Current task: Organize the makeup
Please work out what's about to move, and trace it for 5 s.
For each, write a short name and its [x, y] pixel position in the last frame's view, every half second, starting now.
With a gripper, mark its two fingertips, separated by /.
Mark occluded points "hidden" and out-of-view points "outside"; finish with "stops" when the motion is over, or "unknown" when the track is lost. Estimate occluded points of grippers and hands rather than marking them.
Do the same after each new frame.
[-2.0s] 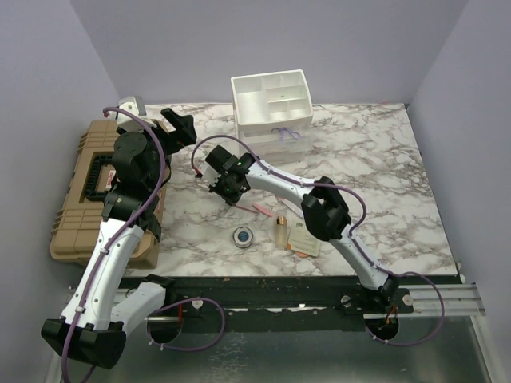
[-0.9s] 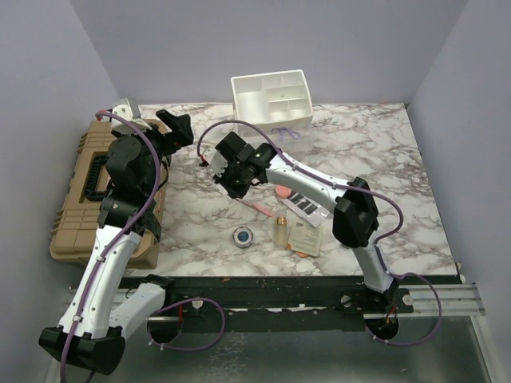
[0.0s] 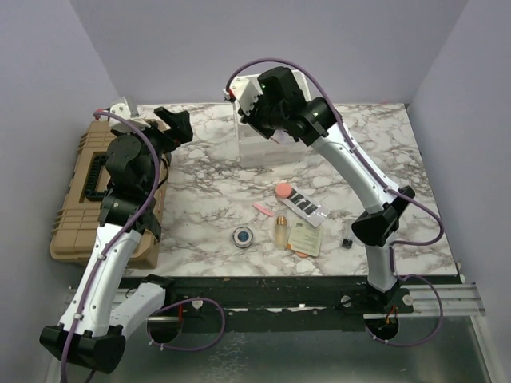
thin pink makeup brush: [267, 136] [278, 135] hidden hidden hidden [275, 143] [275, 143] [275, 143] [275, 143] [275, 143] hidden
short flat pink makeup tool: [263, 210] [263, 210] [263, 210] [263, 210] [263, 210] [263, 210] [263, 210] [263, 210] [262, 210] [259, 208] [257, 200]
robot's left gripper: [158, 121]/[187, 112] [196, 122]/[223, 121] [204, 127]/[229, 127] [205, 127]/[230, 127] [201, 126]/[227, 122] [198, 125]/[223, 121] [197, 125]/[222, 120] [197, 127]/[222, 122] stops
robot's right gripper: [251, 126]/[251, 126] [265, 129]/[265, 129] [266, 136]/[267, 132] [264, 137]/[267, 128] [258, 183]/[266, 168] [259, 216]/[267, 206] [259, 210]/[265, 203] [261, 213]/[266, 208] [265, 211]/[266, 210] [261, 212]/[261, 211] [260, 206]/[260, 205]

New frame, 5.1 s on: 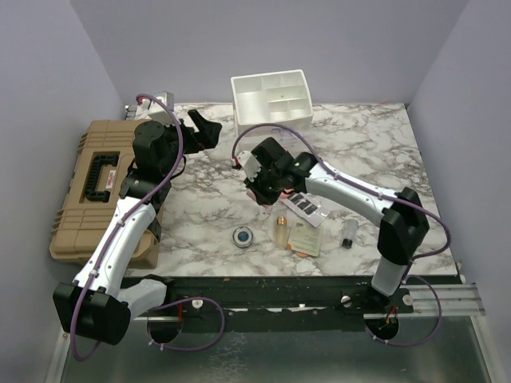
short flat pink makeup tool: [256, 199] [264, 157] hidden hidden hidden [267, 147] [267, 147] [267, 147] [267, 147] [270, 142] [273, 138]
robot's left gripper: [194, 128]/[220, 124] [195, 128]/[221, 125] [212, 135]/[235, 138] [218, 145]/[240, 147] [220, 145]/[242, 147] [226, 145]/[246, 147] [226, 144]/[247, 143] [221, 109]/[241, 103] [234, 106]/[243, 104] [244, 110]/[248, 109] [249, 114]/[253, 112]
robot's right gripper: [259, 202]/[259, 201] [266, 161]/[267, 160] [276, 145]/[276, 144] [276, 132]/[277, 131] [276, 133]/[277, 130] [273, 138]/[277, 129] [277, 156]/[290, 147] [277, 155]/[291, 161] [287, 153]/[288, 155] [282, 136]/[282, 138] [287, 133]/[289, 136]

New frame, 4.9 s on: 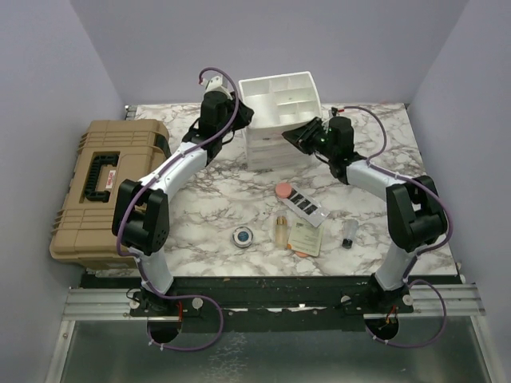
white organizer with clear drawers: [280, 120] [282, 120] [285, 119] [287, 120] [289, 121] [291, 120] [290, 117] stops
robot's left gripper: [249, 113]/[253, 112] [253, 115]/[257, 113] [255, 114]/[258, 112] [255, 113]/[258, 111] [256, 112]/[259, 110] [257, 111]/[261, 108] [258, 110]/[261, 107] stops
robot's right gripper: [285, 133]/[287, 136] [289, 138]/[293, 146] [290, 137]/[293, 142] [289, 134]/[293, 139] [290, 141]/[295, 148] [296, 145]/[299, 154] [297, 135]/[298, 145] [296, 133]/[296, 142] [295, 131]/[294, 139] [293, 130]/[293, 139] [294, 138]/[293, 144]

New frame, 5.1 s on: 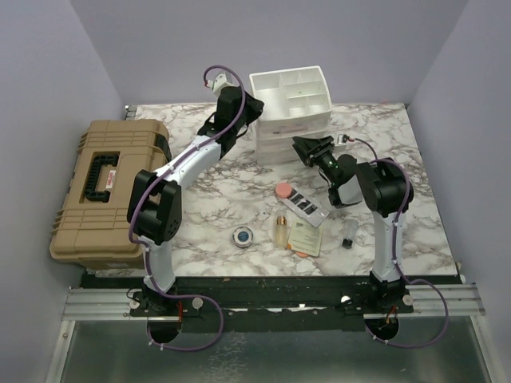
robot's left gripper: [257, 106]/[260, 103] [257, 104]/[260, 102] [257, 104]/[260, 102] [257, 105]/[260, 102] [248, 113]/[260, 105] [235, 127]/[254, 120] [241, 139]/[258, 137] [246, 147]/[262, 147] [245, 155]/[261, 156] [243, 153]/[259, 155] [237, 147]/[255, 150]
robot's right gripper: [294, 138]/[293, 144] [295, 146]/[295, 151] [298, 155]/[299, 161] [304, 163]/[305, 170] [322, 133]/[333, 142] [324, 145]/[341, 152] [323, 141]/[341, 146] [324, 147]/[341, 151] [319, 163]/[336, 163] [288, 199]/[305, 198] [276, 189]/[296, 187]

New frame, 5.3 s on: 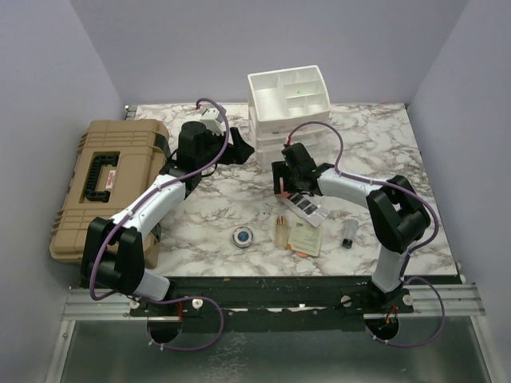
round pink makeup puff: [283, 191] hidden hidden hidden [258, 191] stops
robot's left gripper: [236, 147]/[254, 149] [235, 146]/[253, 148] [234, 147]/[252, 148] [242, 139]/[260, 144] [226, 144]/[244, 144] [224, 144]/[244, 145] [224, 143]/[243, 144] [225, 143]/[244, 143] [225, 143]/[244, 143] [227, 144]/[246, 145] [228, 146]/[247, 147]
robot's right gripper: [275, 189]/[295, 186] [274, 193]/[292, 189] [249, 207]/[265, 197] [270, 204]/[290, 192] [304, 213]/[320, 207] [303, 219]/[319, 212] [301, 216]/[309, 213] [305, 213]/[305, 213] [300, 199]/[300, 199] [297, 203]/[313, 201] [291, 209]/[315, 208]

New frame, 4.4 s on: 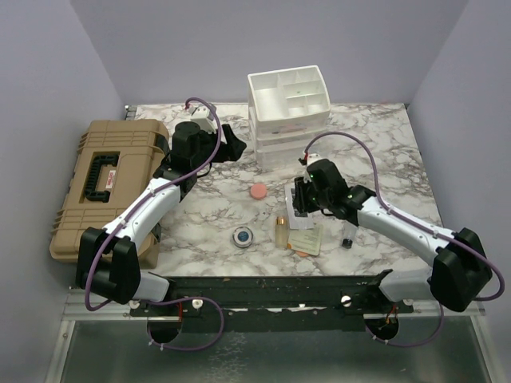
white card with black strips: [299, 207] [299, 207] [299, 207] [299, 207] [301, 201] [303, 194] [300, 177] [291, 157] hidden hidden [294, 148]
robot's left gripper: [226, 144]/[245, 144] [228, 145]/[247, 146] [229, 147]/[248, 148] [230, 146]/[248, 147] [230, 147]/[248, 148] [230, 147]/[248, 148] [230, 147]/[249, 148] [246, 160]/[262, 162] [255, 158]/[271, 158] stops
robot's right gripper: [296, 203]/[303, 201] [293, 210]/[317, 209] [288, 210]/[312, 207] [287, 209]/[311, 204] [295, 205]/[307, 203] [301, 198]/[311, 197] [297, 181]/[308, 180] [290, 161]/[300, 157] [291, 150]/[299, 141] [292, 143]/[309, 131] [308, 153]/[323, 154]

